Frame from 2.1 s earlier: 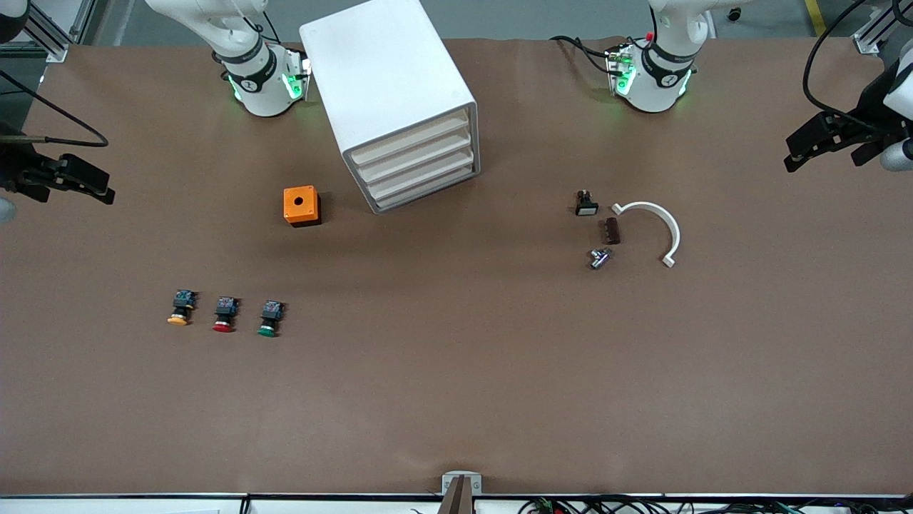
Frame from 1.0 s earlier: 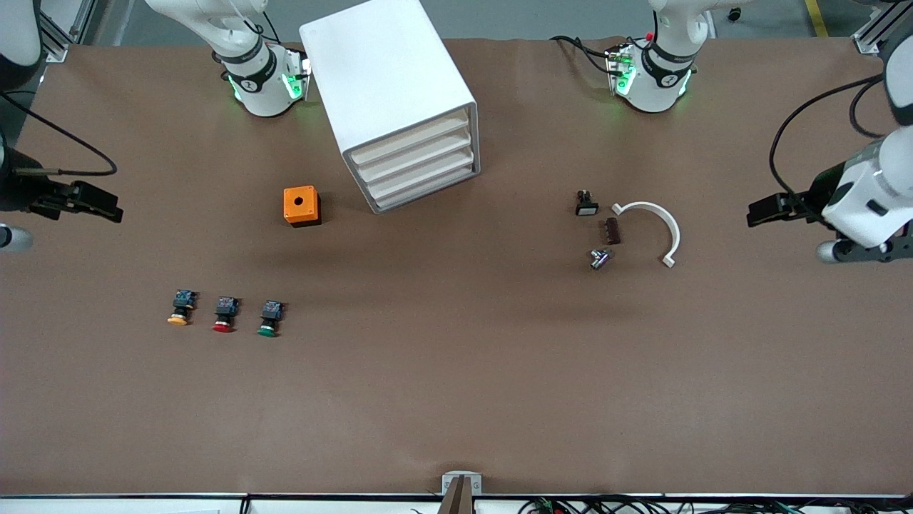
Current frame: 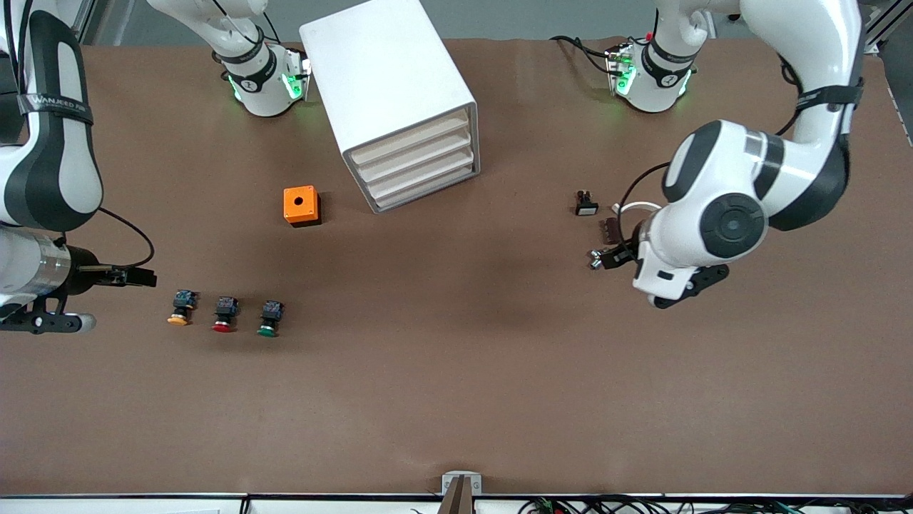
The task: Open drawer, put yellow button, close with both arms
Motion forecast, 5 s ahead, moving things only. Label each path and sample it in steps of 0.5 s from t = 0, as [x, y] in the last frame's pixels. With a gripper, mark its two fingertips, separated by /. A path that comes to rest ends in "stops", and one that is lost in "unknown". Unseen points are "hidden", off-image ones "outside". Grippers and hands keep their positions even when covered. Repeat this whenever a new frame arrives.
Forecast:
white drawer: [389, 87] [389, 87] [389, 87] [389, 87] [389, 87] [389, 87] [389, 87] [396, 103] [411, 138] [425, 172] [427, 174]
robot's left gripper: [611, 255]/[652, 234] [556, 251]/[588, 221] [516, 233]/[528, 193] [478, 207]/[477, 168] [448, 183]/[442, 158] [431, 161]/[424, 139] [419, 140]/[417, 135] [432, 162]/[430, 158] [460, 208]/[459, 203] [475, 232]/[470, 214] [518, 276]/[513, 240]
robot's right gripper: [103, 280]/[150, 282] [91, 301]/[136, 301] [121, 306]/[163, 305] [137, 313]/[177, 312] [146, 310]/[184, 309] [150, 303]/[186, 306] [164, 304]/[200, 308] [171, 304]/[207, 308] [183, 302]/[218, 307] [178, 301]/[211, 305] [193, 298]/[206, 300]

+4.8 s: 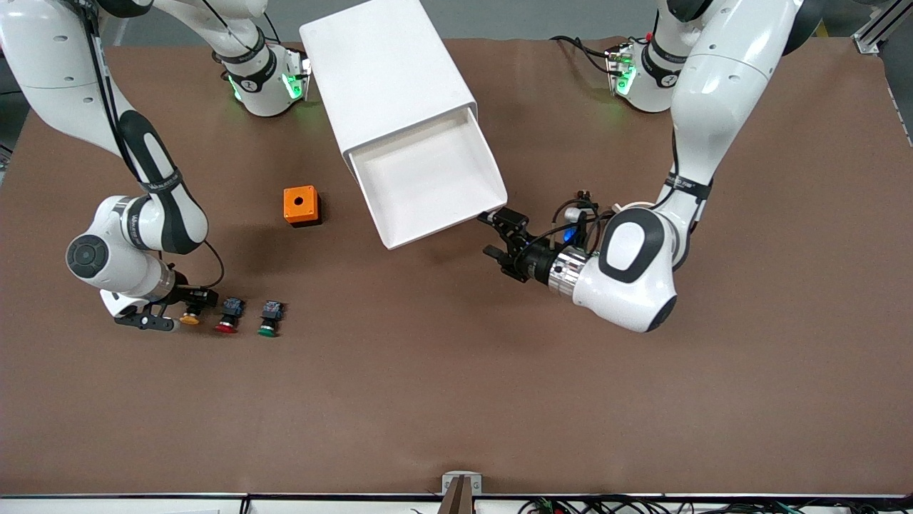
yellow button: [195, 307] [197, 304] [176, 306] [240, 270] [305, 235] [379, 206] [427, 191] [428, 200] [431, 201] [431, 199] [427, 193]
robot's left gripper: [486, 249]/[481, 218] [552, 292]/[547, 254] [607, 308]/[601, 267] [635, 317]/[634, 271] [669, 317]/[676, 269] [670, 307]/[683, 263] [643, 292]/[668, 255] [598, 284]/[629, 255] [540, 263]/[576, 241] [510, 246]/[547, 228] [483, 235]/[521, 219]
robot's right gripper: [185, 298]/[211, 302] [194, 296]/[206, 298] [173, 295]/[188, 297] [215, 262]/[231, 270] [327, 212]/[338, 226] [424, 168]/[432, 183] [438, 180]/[445, 194] [436, 190]/[443, 203] [439, 189]/[446, 202] [440, 183]/[451, 201] [432, 159]/[455, 195]

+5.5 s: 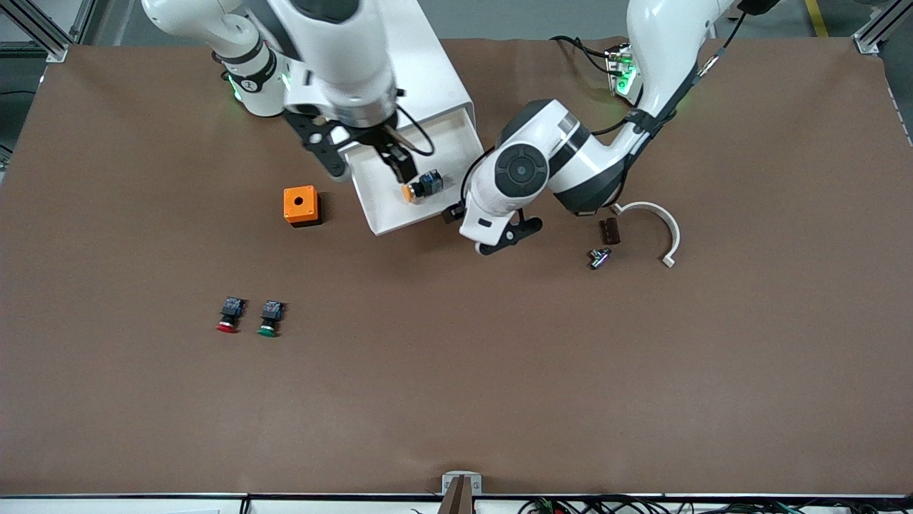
yellow button: [422, 187] [408, 154] hidden hidden hidden hidden hidden hidden hidden hidden hidden
white drawer: [418, 161] [402, 123] [393, 98] [389, 87] stops
robot's left gripper: [454, 213]/[491, 196] [438, 177]/[474, 159] [432, 155]/[467, 138] [433, 148]/[469, 132] [450, 174]/[486, 157] [497, 223]/[532, 197] [570, 272]/[607, 244] [661, 286]/[705, 261] [749, 255]/[803, 234] [806, 211]/[867, 199] [808, 170]/[869, 161]
robot's right gripper: [363, 138]/[397, 176] [167, 139]/[215, 168] [61, 162]/[120, 178] [57, 175]/[112, 180] [57, 178]/[112, 181] [59, 179]/[114, 183] [59, 180]/[115, 183] [68, 189]/[123, 191] [60, 194]/[115, 195] [52, 177]/[110, 176] [40, 172]/[100, 172]

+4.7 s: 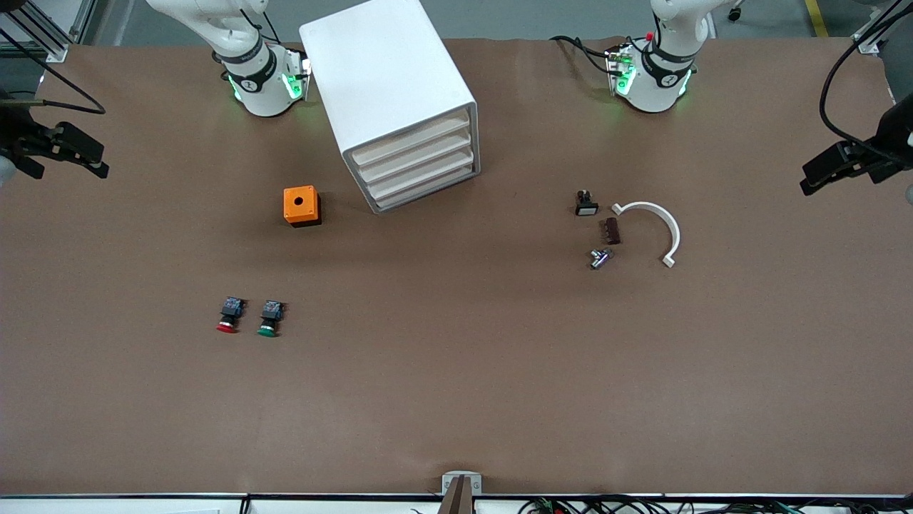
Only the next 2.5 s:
robot's left gripper: [805, 191]/[868, 179] [800, 156]/[863, 149] [800, 147]/[864, 140] [797, 151]/[861, 145] stops

